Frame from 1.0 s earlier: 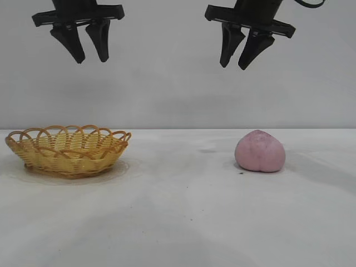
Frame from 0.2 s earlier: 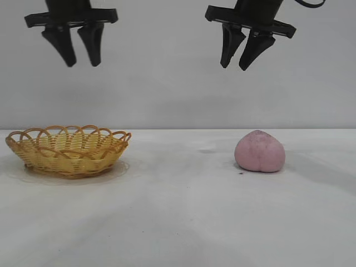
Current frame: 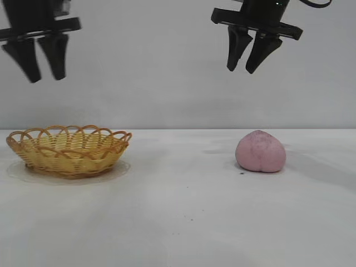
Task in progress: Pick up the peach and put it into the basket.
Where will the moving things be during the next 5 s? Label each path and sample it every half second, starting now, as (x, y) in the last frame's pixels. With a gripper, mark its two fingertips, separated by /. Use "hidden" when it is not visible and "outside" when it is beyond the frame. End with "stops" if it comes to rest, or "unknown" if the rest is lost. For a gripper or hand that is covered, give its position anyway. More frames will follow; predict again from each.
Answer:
yellow wicker basket: (68, 152) (68, 152) (76, 151) (118, 153) (143, 156) (130, 157) stops
left gripper: (35, 81)/(60, 78) (28, 114)/(47, 114) (26, 140)/(38, 142) (56, 143)/(66, 145) (74, 149)/(92, 144) (26, 138)/(53, 135) (0, 118)/(0, 115) outside outside outside outside
right gripper: (231, 70)/(250, 73) (231, 70)/(251, 73) (231, 71)/(251, 73) (231, 71)/(251, 73) (231, 71)/(251, 73) (231, 71)/(251, 73) (232, 71)/(251, 73) (232, 71)/(251, 74) (231, 72)/(250, 75) (235, 76)/(255, 79) (246, 96)/(266, 99)

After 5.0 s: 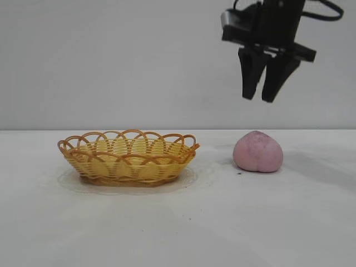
pink peach: (260, 152) (256, 150) (234, 122) (152, 97) (127, 146) (125, 151) stops
right gripper: (248, 98)/(268, 101) (253, 140)/(273, 142) (241, 117)/(252, 113) (157, 89)/(169, 85) (131, 141)/(147, 141) (164, 67)/(197, 73) (352, 85)/(355, 90) outside outside outside outside

